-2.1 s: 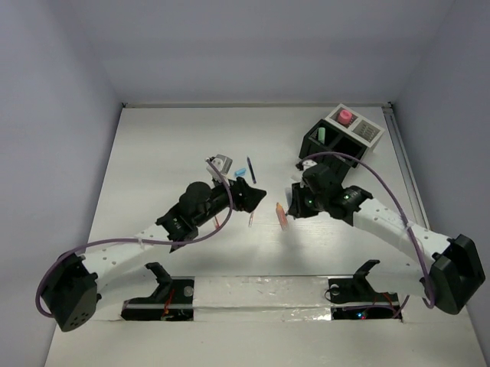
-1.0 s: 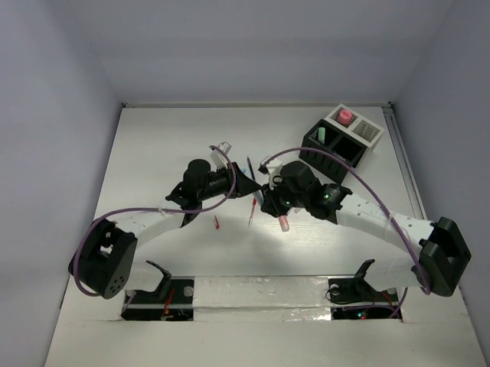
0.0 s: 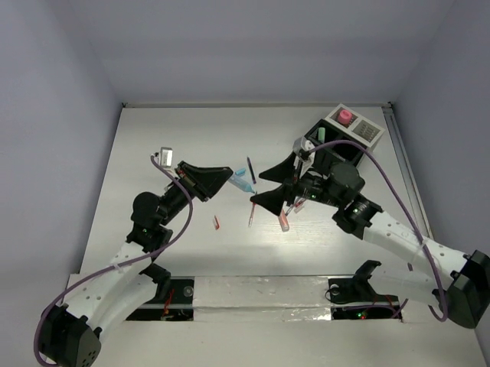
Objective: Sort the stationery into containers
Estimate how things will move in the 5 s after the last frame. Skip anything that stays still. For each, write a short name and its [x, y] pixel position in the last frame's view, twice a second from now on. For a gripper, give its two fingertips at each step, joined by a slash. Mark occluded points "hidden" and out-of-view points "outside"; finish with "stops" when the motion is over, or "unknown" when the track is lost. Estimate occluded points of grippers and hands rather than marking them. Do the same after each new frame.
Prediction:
blue highlighter body: [241, 183] [241, 184] [240, 184] [243, 185] [247, 187] [249, 190] [249, 198] [250, 202] [250, 204] [244, 197] [235, 182]
robot's left gripper: [230, 168]/[231, 169] [228, 167]/[229, 168] [228, 168]/[229, 169] [231, 183]/[232, 185] [240, 197]/[243, 203] [242, 208]/[248, 221] [238, 203]/[248, 212] [246, 203]/[251, 209] [248, 207]/[250, 210] [251, 210]/[252, 212] [240, 191]/[242, 192]
robot's right gripper: [250, 197]/[258, 175] [240, 194]/[241, 183] [239, 186]/[240, 183] [245, 194]/[247, 191] [255, 190]/[256, 187] [259, 189]/[259, 186] [262, 194]/[262, 191] [253, 205]/[253, 202] [251, 204]/[251, 202] [248, 201]/[248, 198] [251, 190]/[255, 174]

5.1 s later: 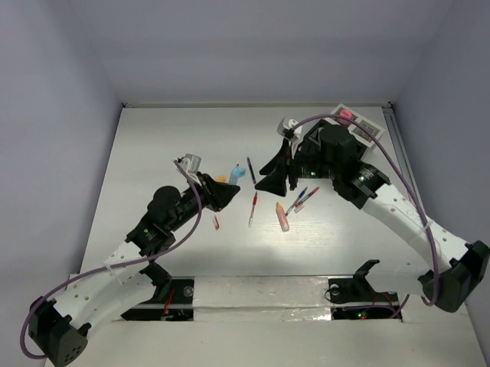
blue highlighter body: [233, 179] [216, 164] [208, 166] [208, 166] [210, 167] [220, 169] [232, 172] [243, 175] [246, 174] stops
blue highlighter cap: [240, 173] [240, 173] [240, 173] [240, 173] [239, 174] [243, 165] [247, 154] [252, 144] [251, 147] stops
robot's left gripper: [236, 185]/[238, 186] [218, 169]/[221, 170] [209, 170]/[212, 170] [211, 171]/[214, 171] [213, 171]/[216, 172] [213, 171]/[216, 172] [225, 174]/[228, 175] [248, 176]/[249, 177] [251, 177]/[251, 178] stops
robot's right gripper: [254, 186]/[259, 172] [240, 178]/[244, 177] [232, 175]/[247, 177] [230, 169]/[244, 174] [234, 166]/[243, 170] [237, 167]/[240, 168] [236, 153]/[240, 153] [252, 140]/[254, 138] [254, 139]/[254, 137] [249, 144]/[248, 142] [251, 148]/[251, 146]

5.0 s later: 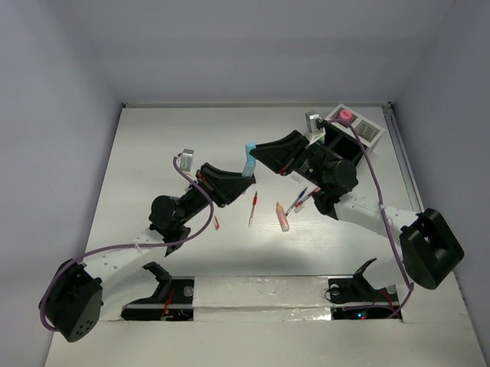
blue highlighter body: [248, 171] [256, 168] [257, 167] [257, 173] [258, 184] [260, 191] [259, 186] [253, 170] [244, 160] [252, 175] [261, 176]
blue highlighter cap: [250, 150] [256, 145] [249, 148] [249, 154] [254, 165] [259, 172] [262, 167] [259, 151] [248, 139] [258, 157] [267, 161]
robot's left gripper: [252, 174]/[253, 175] [262, 170]/[263, 172] [265, 169]/[266, 171] [264, 173]/[265, 175] [261, 185]/[262, 187] [265, 195]/[266, 196] [267, 195]/[268, 196] [254, 157]/[255, 158] [245, 161]/[245, 164] [258, 182]/[258, 184] [263, 186]/[264, 188]
robot's right gripper: [251, 148]/[251, 146] [254, 147]/[254, 144] [248, 149]/[248, 147] [248, 156]/[248, 154] [252, 167]/[253, 165] [258, 179]/[259, 177] [260, 180]/[261, 178] [257, 220]/[257, 220] [260, 200]/[263, 195] [256, 183]/[264, 162] [254, 172]/[257, 165]

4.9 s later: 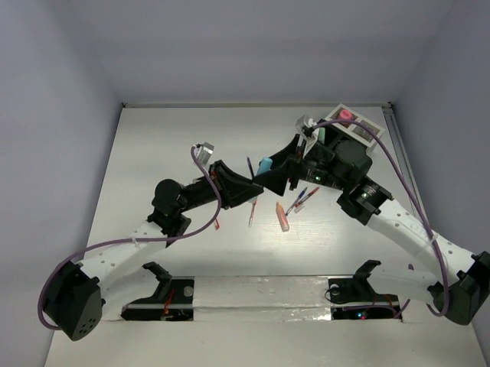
blue highlighter body: [260, 177] [265, 172] [313, 133] [331, 122] [328, 132] [325, 138] hidden [325, 138] stops
blue highlighter cap: [266, 164] [272, 155] [322, 119] hidden hidden [325, 133] hidden [325, 132] stops
orange highlighter body: [282, 217] [282, 217] [282, 217] [282, 217] [282, 217] [282, 217] [282, 217] [282, 214] [281, 212] [280, 210] [270, 190]
robot's left gripper: [262, 185]/[263, 187] [259, 179]/[264, 193] [231, 181]/[247, 193] [227, 187]/[245, 197] [225, 185]/[244, 195] [224, 184]/[243, 193] [225, 182]/[244, 190] [228, 184]/[247, 191] [228, 186]/[246, 192] [235, 200]/[249, 204] [249, 212]/[259, 215]
robot's right gripper: [252, 177]/[259, 163] [260, 160]/[262, 157] [313, 121]/[318, 121] [337, 104]/[342, 105] [333, 113]/[338, 113] [321, 116]/[342, 118] [297, 158]/[299, 158] [277, 211]/[289, 208] [273, 213]/[285, 210] [277, 208]/[283, 207] [266, 181]/[272, 180]

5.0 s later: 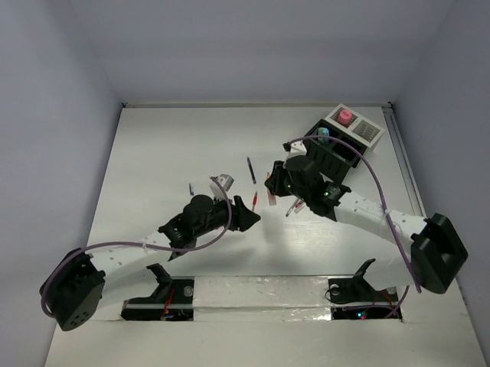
orange highlighter body: [271, 190] [259, 194] [253, 192] [229, 177] [201, 167] [184, 166] [184, 167] [185, 166] [189, 166] [194, 165] [222, 177]
robot's left gripper: [249, 213]/[259, 216] [256, 201]/[264, 204] [258, 197]/[260, 197] [238, 186]/[241, 187] [203, 169]/[207, 170] [193, 170]/[197, 171] [191, 170]/[195, 171] [192, 168]/[195, 169] [192, 168]/[196, 169] [201, 169]/[205, 170] [227, 181]/[229, 182]
robot's right gripper: [267, 182]/[272, 181] [255, 186]/[260, 185] [250, 186]/[255, 185] [251, 175]/[260, 170] [227, 183]/[238, 179] [206, 191]/[224, 186] [205, 186]/[223, 181] [206, 180]/[221, 175] [210, 177]/[218, 173] [215, 178]/[220, 175] [244, 155]/[250, 153]

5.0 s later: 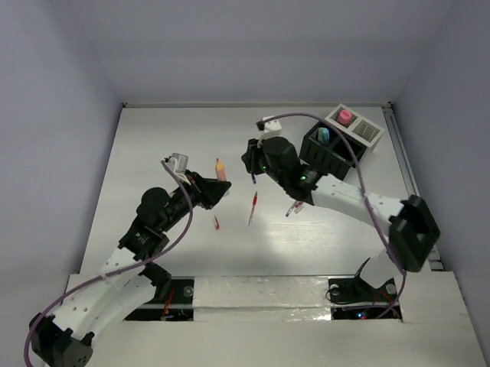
orange highlighter body: [222, 177] [253, 188] [259, 182] [263, 176] [267, 170] [269, 170] [270, 171] [268, 177] [266, 181] [266, 175] [272, 158]
orange highlighter cap: hidden hidden hidden hidden hidden hidden [271, 153] [269, 161] [266, 167] [266, 161] [274, 141]
robot's left gripper: [227, 181]/[229, 182] [256, 193]/[259, 194] [266, 184]/[269, 185] [268, 180]/[271, 181] [270, 175]/[272, 176] [271, 177]/[274, 178] [272, 175]/[275, 176] [271, 181]/[274, 182] [266, 186]/[269, 187] [264, 181]/[267, 183] [265, 175]/[271, 178]
robot's right gripper: [244, 155]/[251, 153] [267, 140]/[274, 139] [259, 144]/[265, 143] [259, 147]/[265, 147] [262, 146]/[267, 146] [265, 151]/[270, 151] [265, 152]/[271, 152] [264, 160]/[270, 159] [262, 168]/[266, 167] [261, 161]/[266, 161] [268, 138]/[273, 139]

